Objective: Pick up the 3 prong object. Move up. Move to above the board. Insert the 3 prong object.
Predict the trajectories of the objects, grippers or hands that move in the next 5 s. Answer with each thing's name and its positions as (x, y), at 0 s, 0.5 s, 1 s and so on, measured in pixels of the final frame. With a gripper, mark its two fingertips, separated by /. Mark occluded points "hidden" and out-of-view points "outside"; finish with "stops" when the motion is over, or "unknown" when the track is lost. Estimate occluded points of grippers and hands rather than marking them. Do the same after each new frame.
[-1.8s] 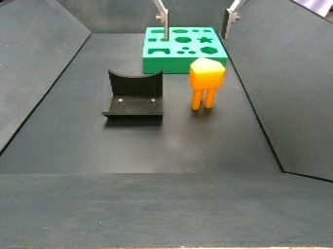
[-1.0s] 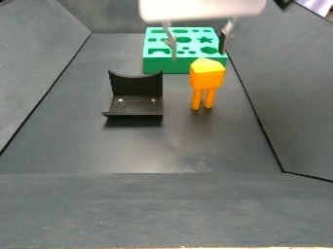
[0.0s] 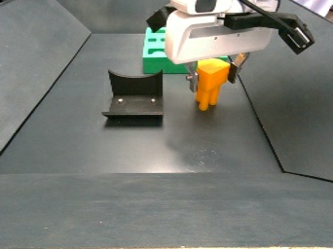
orange three-prong object: (211, 82) (211, 82) (211, 82) (209, 80) (209, 80) (212, 60) (214, 40) (220, 8) (219, 1) hidden hidden
gripper: (195, 90)/(228, 82) (196, 88)/(225, 78) (205, 86)/(217, 81) (203, 84)/(215, 79) (203, 84)/(215, 79) (206, 64)/(218, 60) (207, 43)/(220, 40) (213, 8)/(227, 7) outside outside outside

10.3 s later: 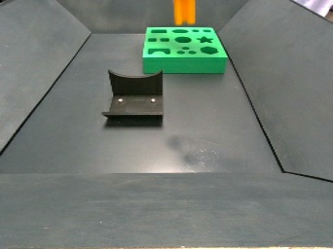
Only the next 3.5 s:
orange three-prong object: (185, 2) (183, 8) (183, 14) (184, 21) (185, 27) (186, 29) (186, 29) (188, 32)
gripper: outside (173, 6)/(188, 5) (174, 19)/(188, 18) (176, 25)/(190, 24) (177, 29)/(191, 28) (179, 30)/(193, 29) (178, 30)/(193, 29) (180, 33)/(193, 32)

